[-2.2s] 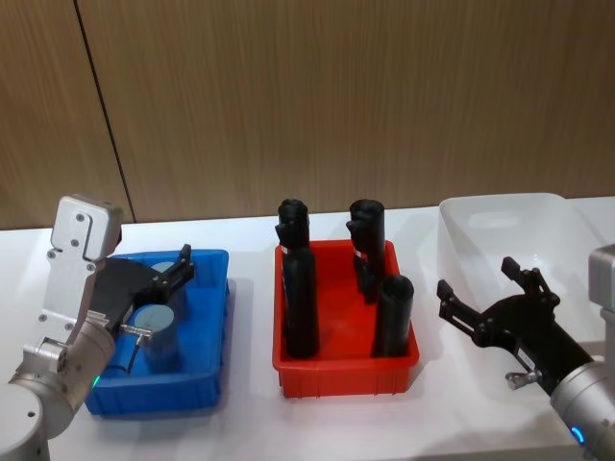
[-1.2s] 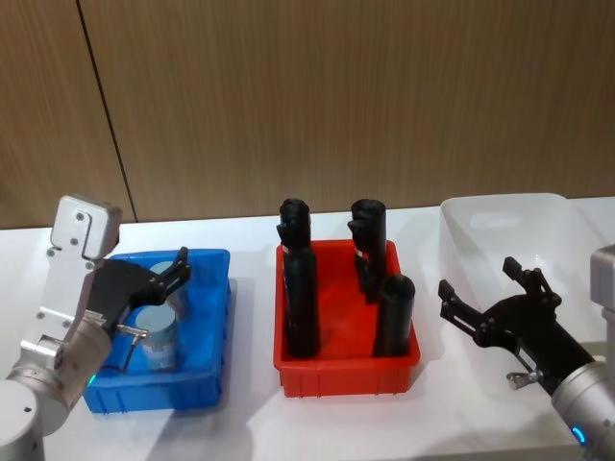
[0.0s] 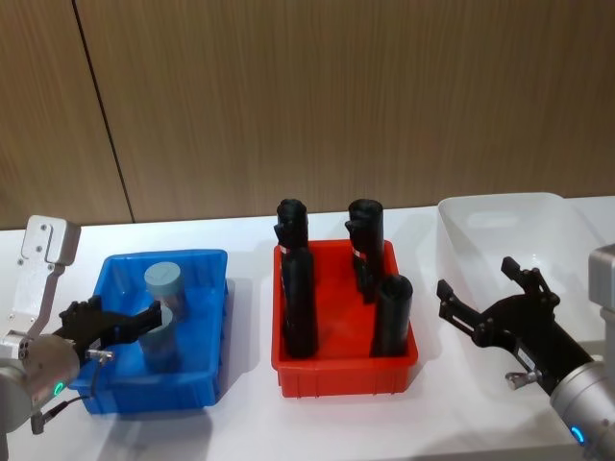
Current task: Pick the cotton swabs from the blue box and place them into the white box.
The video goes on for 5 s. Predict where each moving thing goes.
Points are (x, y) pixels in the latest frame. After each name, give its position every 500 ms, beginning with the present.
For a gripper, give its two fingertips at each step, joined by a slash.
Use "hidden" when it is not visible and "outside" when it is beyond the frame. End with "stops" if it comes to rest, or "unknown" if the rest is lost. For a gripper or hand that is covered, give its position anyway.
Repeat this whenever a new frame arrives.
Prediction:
cotton swab jar with blue lid: (159, 339) (159, 339) (159, 339) (159, 336) (160, 330) (164, 316) (182, 283) (214, 271) (246, 284) (266, 314) (273, 329)
robot's left gripper: (99, 307)/(154, 314) (121, 308)/(174, 315) (128, 313)/(179, 325) (135, 320)/(185, 335) (144, 321)/(177, 331) (144, 301)/(178, 311) (162, 262)/(195, 275) (194, 247)/(224, 264) (232, 255)/(257, 277) (257, 284)/(276, 311) (263, 299)/(280, 328)

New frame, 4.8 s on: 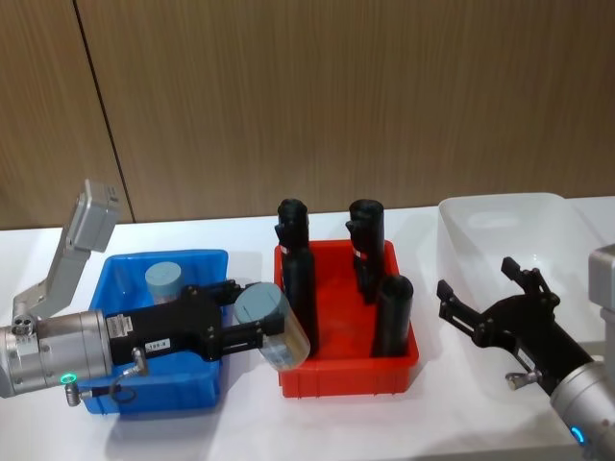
robot's right gripper: (442, 284)/(504, 261) (436, 286)/(497, 262) (412, 302)/(466, 269) (387, 331)/(431, 288) (357, 367)/(391, 314) (331, 377)/(361, 323) (312, 378)/(340, 323) (290, 377)/(318, 321) (267, 379)/(294, 322) (255, 376)/(280, 322) (254, 363)/(272, 325)

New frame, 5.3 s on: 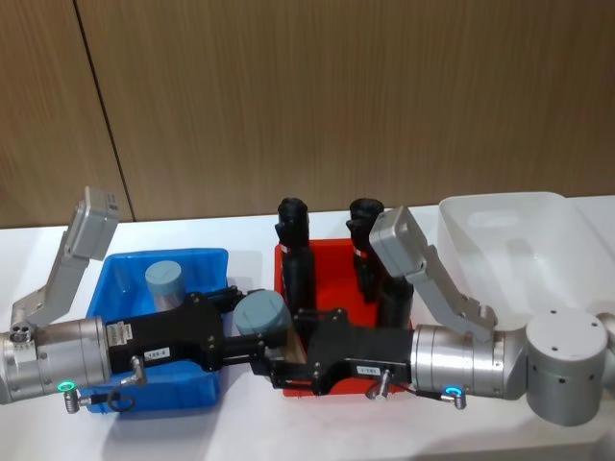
cotton swab jar with blue lid: (270, 334) (276, 329) (337, 308) (412, 278) (485, 249) (527, 238) (546, 302) (551, 346) (547, 346) (546, 346) hidden
robot's left gripper: (264, 303)/(282, 336) (260, 298)/(284, 343) (260, 298)/(284, 343) (260, 298)/(284, 343) (260, 298)/(284, 343) (260, 298)/(284, 343) (260, 298)/(284, 343) (260, 298)/(284, 343) (261, 294)/(292, 338) (260, 286)/(300, 328) (255, 277)/(302, 316)
robot's right gripper: (252, 361)/(270, 325) (257, 356)/(275, 320) (308, 334)/(327, 301) (388, 299)/(411, 270) (459, 264)/(487, 240) (505, 246)/(537, 231) (512, 249)/(554, 233) (511, 251)/(561, 233) (489, 263)/(540, 242) (459, 277)/(515, 254) (444, 283)/(504, 260)

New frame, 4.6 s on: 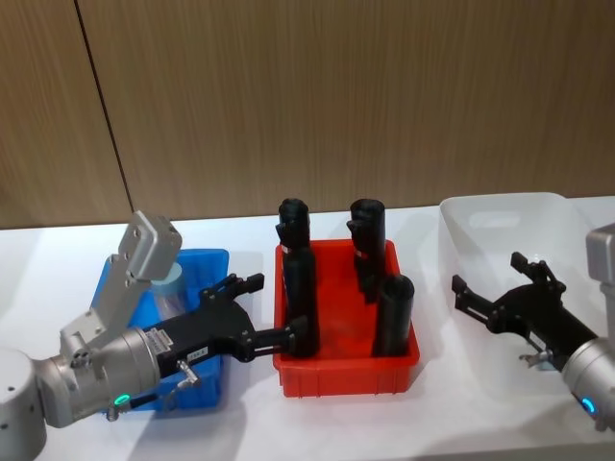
robot's left gripper: (260, 285)/(301, 326) (254, 275)/(301, 313) (244, 263)/(298, 298) (232, 251)/(291, 283) (222, 245)/(285, 274) stops
robot's right gripper: (455, 278)/(512, 256) (442, 283)/(504, 261) (442, 284)/(504, 261) (442, 284)/(504, 261) (442, 284)/(504, 261) (440, 286)/(501, 263) (426, 304)/(483, 277) (406, 318)/(458, 288) (395, 315)/(444, 286) (375, 319)/(422, 289) (360, 321)/(404, 291)

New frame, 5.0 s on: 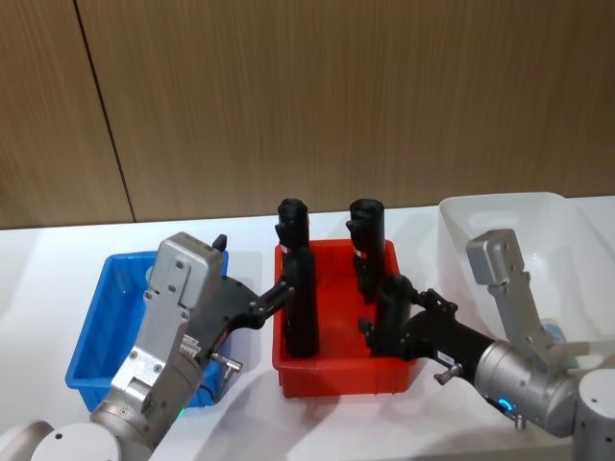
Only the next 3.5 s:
black cylindrical roll: (392, 319) (385, 319) (427, 276) (468, 234) (509, 191) (507, 228) (504, 265) (503, 295)
robot's right gripper: (360, 321)/(404, 291) (365, 306)/(390, 290) (370, 282)/(391, 270) (418, 214)/(438, 205) (500, 160)/(522, 152) (534, 172)/(557, 166) (529, 203)/(560, 196) (517, 212)/(572, 199)

